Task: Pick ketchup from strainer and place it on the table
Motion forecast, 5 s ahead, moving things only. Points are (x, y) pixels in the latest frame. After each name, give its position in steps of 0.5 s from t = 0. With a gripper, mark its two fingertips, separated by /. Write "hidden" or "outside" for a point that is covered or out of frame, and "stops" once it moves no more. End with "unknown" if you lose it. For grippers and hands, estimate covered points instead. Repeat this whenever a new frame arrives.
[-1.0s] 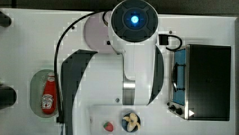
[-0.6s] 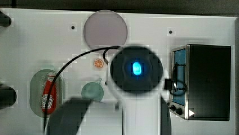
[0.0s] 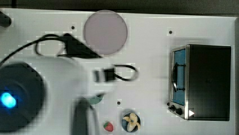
red ketchup bottle: hidden (49, 94) (49, 94) (49, 94) (49, 94) (50, 95) (37, 96) (24, 97) (25, 88) (66, 69) (109, 63)
gripper: (97, 81)/(73, 65) (52, 87)/(31, 82) (35, 94)/(13, 93) (46, 92)/(27, 92) (57, 93)/(41, 93) (55, 94)/(41, 93) (48, 97)/(37, 95) (26, 102)/(13, 100) (29, 85)/(14, 82) (73, 66)/(59, 62) (117, 61)/(103, 57)

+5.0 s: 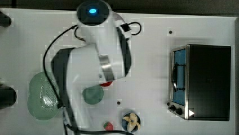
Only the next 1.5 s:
gripper: (115, 61)/(101, 57) (129, 64)/(116, 61) (131, 79)/(119, 75) (131, 79)/(115, 75)

